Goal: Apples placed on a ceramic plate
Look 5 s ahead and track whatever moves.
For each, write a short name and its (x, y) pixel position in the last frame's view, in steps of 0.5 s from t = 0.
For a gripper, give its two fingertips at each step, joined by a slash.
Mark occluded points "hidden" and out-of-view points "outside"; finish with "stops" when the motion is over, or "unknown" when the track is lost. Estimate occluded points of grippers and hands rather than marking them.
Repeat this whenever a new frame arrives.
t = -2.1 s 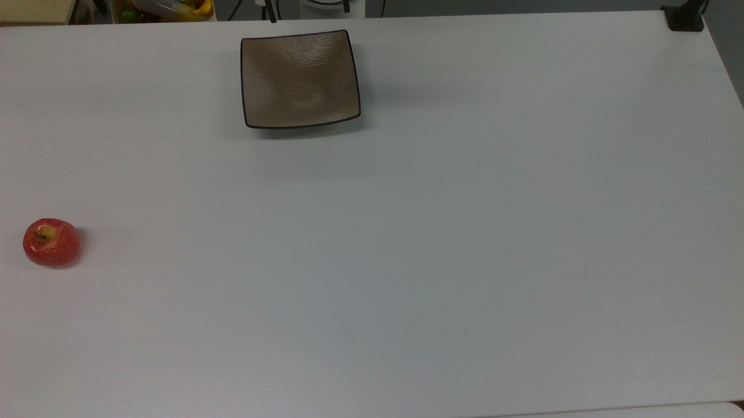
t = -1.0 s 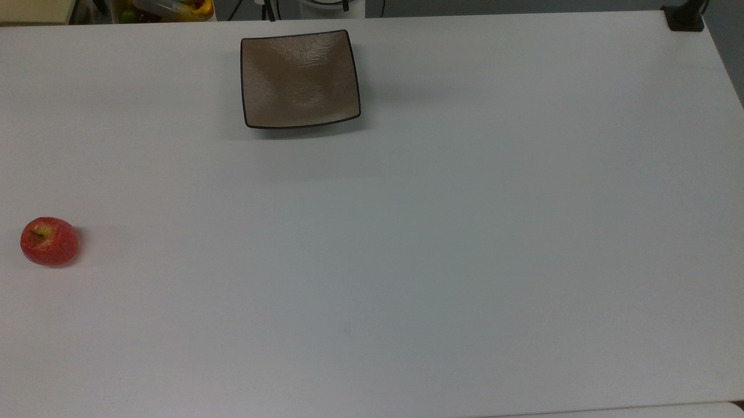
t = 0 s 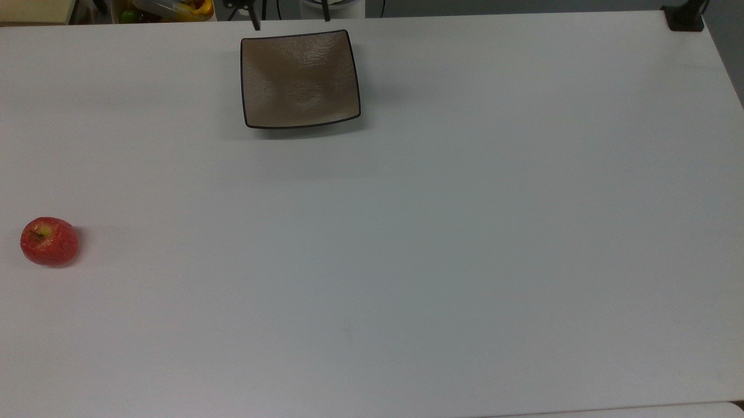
red apple: (50, 242) (50, 242) (50, 242) (50, 242) (50, 242) (49, 242) (49, 242) (51, 243) (48, 241) (55, 221) (118, 161)
gripper: (259, 26)/(322, 17) (205, 53)/(265, 46) (146, 100)/(205, 97) (67, 151)/(128, 157) (11, 188)/(74, 201) outside/(48, 236) (19, 239)/(67, 259) (26, 243)/(71, 261) (24, 246)/(61, 260) (20, 229)/(62, 242) (95, 170)/(141, 177)

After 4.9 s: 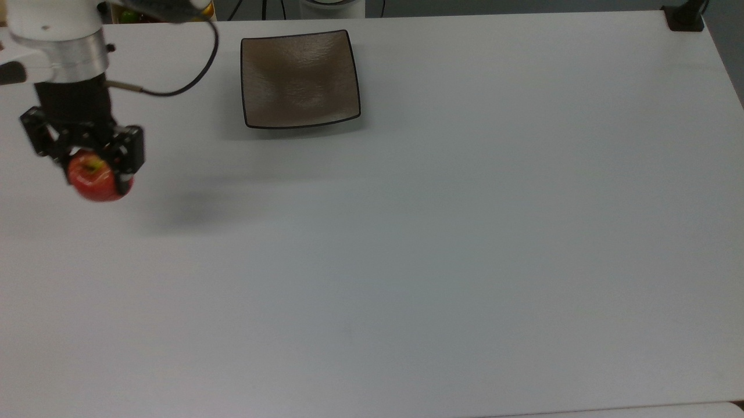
red apple: (100, 175) (192, 101) (270, 51) (301, 40) (306, 58) (303, 71) (299, 76) stops
gripper: (72, 184)/(117, 193) (177, 106)/(221, 107) (255, 56)/(296, 52) (286, 49)/(323, 43) (290, 67)/(325, 63) (287, 84)/(321, 80) (283, 86)/(317, 83) (273, 84)/(317, 80) (262, 63)/(314, 58) outside outside

